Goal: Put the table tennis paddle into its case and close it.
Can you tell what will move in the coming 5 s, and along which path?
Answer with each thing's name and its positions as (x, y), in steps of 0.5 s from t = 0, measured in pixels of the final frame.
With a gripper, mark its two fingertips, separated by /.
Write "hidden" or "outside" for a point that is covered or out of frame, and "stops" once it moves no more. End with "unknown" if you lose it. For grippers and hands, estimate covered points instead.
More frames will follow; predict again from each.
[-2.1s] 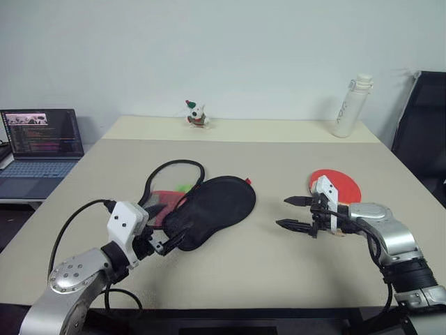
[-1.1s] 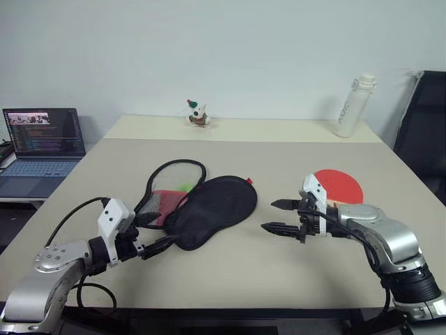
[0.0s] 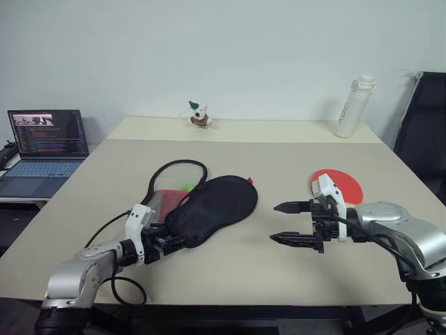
red and black paddle case: (197, 202) (211, 202) (225, 201) (228, 200) (227, 200) (227, 199) (232, 199) (242, 198) (245, 198) stops
green ring zipper pull: (187, 193) (191, 191) (201, 188) (206, 186) (204, 186) (203, 186) (205, 187) (213, 187) (215, 187) stops
left gripper: (177, 226)/(195, 237) (203, 227)/(210, 233) (220, 228)/(227, 236) (194, 226)/(206, 240) (175, 215)/(189, 232) (176, 204)/(189, 221) (178, 207)/(191, 225) (195, 204)/(207, 226) (200, 204)/(211, 225) (204, 203)/(216, 225) (210, 200)/(220, 221)
right gripper: (273, 209)/(269, 237) (275, 206)/(269, 234) (277, 205)/(272, 232) (274, 209)/(261, 226) (259, 214)/(245, 224) (245, 218)/(236, 225) (256, 217)/(251, 220) (279, 214)/(277, 217) (292, 203)/(288, 206) (305, 191)/(300, 194) (332, 189)/(318, 195)

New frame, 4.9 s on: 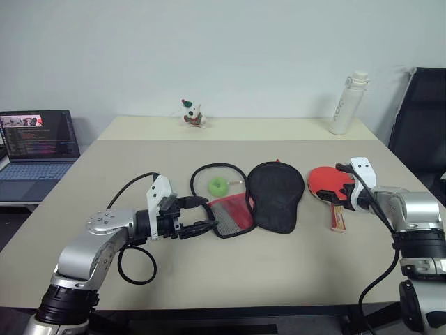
red table tennis paddle: (334, 194) (334, 194) (334, 194) (325, 165) (286, 178) (273, 188) (273, 189) stops
left gripper: (209, 200)/(220, 222) (211, 198)/(222, 220) (214, 195)/(224, 217) (199, 200)/(209, 222) (198, 197)/(210, 219) (199, 195)/(211, 217) (197, 195)/(209, 216) (193, 196)/(206, 216) (176, 203)/(181, 208) (200, 199)/(202, 202) (213, 192)/(215, 194)
right gripper: (331, 187)/(316, 193) (334, 196)/(322, 199) (338, 205)/(329, 205) (330, 179)/(322, 179) (292, 194)/(284, 194) (281, 203)/(271, 204) (281, 200)/(266, 203) (281, 192)/(260, 197) (281, 183)/(264, 200) (282, 187)/(267, 206) (292, 190)/(277, 207)

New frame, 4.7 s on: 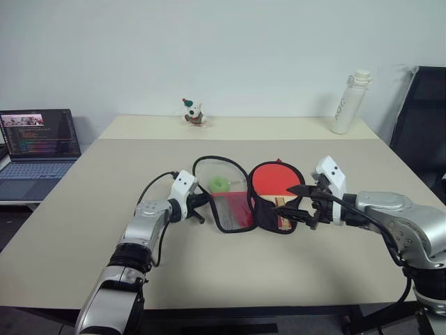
red and black paddle case: (250, 195) (263, 195) (275, 195) (272, 195) (267, 195) (245, 204) (231, 221) (237, 242) (244, 248) (250, 249) (251, 250)
red table tennis paddle: (276, 190) (276, 190) (276, 190) (273, 190) (269, 190) (246, 199) (232, 215) (238, 233) (244, 238) (250, 239) (252, 239)
green ring zipper pull: (217, 186) (217, 186) (217, 186) (215, 186) (211, 187) (199, 191) (186, 200) (182, 209) (185, 209) (190, 210) (192, 211)
left gripper: (210, 195)/(212, 198) (216, 188)/(218, 191) (223, 181)/(224, 184) (207, 182)/(209, 184) (203, 183)/(205, 185) (196, 198)/(197, 200) (193, 220)/(194, 222) (195, 239)/(196, 242) (193, 242)/(194, 245) (188, 234)/(190, 237) (179, 217)/(187, 222)
right gripper: (286, 189)/(272, 209) (297, 191)/(281, 205) (309, 193)/(291, 200) (299, 197)/(283, 201) (283, 200)/(276, 203) (257, 211)/(253, 214) (242, 229)/(240, 232) (251, 249)/(249, 252) (258, 255)/(256, 258) (273, 251)/(268, 257) (253, 238)/(244, 252)

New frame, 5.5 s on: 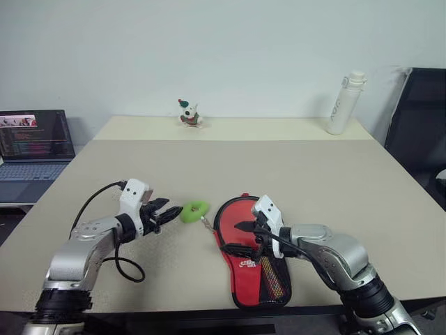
green ring zipper pull: (194, 211) (195, 211) (201, 205) (215, 192) (228, 178) (255, 175) (271, 185) (263, 191) (263, 191) (260, 192) (258, 192)
left gripper: (169, 200)/(183, 207) (183, 204)/(198, 212) (198, 203)/(209, 209) (213, 191)/(221, 196) (227, 178)/(233, 182) (254, 175)/(259, 179) (271, 184)/(277, 188) (237, 177)/(249, 184) (236, 187)/(244, 200) (246, 205)/(253, 221) (249, 213)/(256, 229)
right gripper: (233, 225)/(220, 248) (235, 221)/(221, 244) (236, 219)/(220, 242) (236, 222)/(220, 246) (235, 226)/(220, 250) (234, 230)/(218, 254) (231, 231)/(214, 254) (230, 230)/(213, 253) (241, 205)/(227, 224) (256, 185)/(244, 192) (261, 185)/(252, 189)

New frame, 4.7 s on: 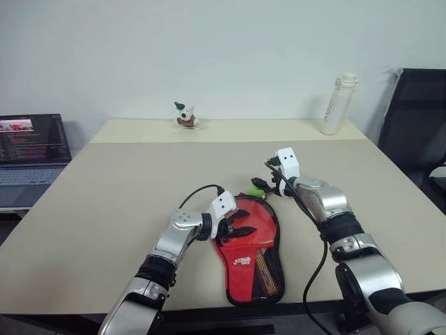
red and black paddle case: (250, 249) (250, 249) (251, 249) (254, 249) (258, 250) stops
red table tennis paddle: (251, 240) (251, 240) (252, 240) (255, 240) (259, 241) stops
green ring zipper pull: (259, 192) (257, 192) (260, 190) (288, 196) (305, 241) (323, 287) (320, 282) (322, 282) (323, 281) (314, 295) (303, 313)
left gripper: (250, 213)/(257, 229) (249, 213)/(256, 229) (251, 213)/(258, 229) (257, 213)/(264, 230) (263, 215)/(269, 232) (268, 216)/(273, 233) (268, 217)/(274, 234) stops
right gripper: (261, 179)/(251, 180) (261, 187)/(253, 192) (266, 188)/(261, 192) (294, 194)/(291, 199) (313, 243)/(310, 249) (332, 292)/(329, 300) (335, 298)/(330, 308) (331, 281)/(325, 295) (328, 263)/(320, 282) (320, 273)/(314, 293) (311, 286)/(308, 307)

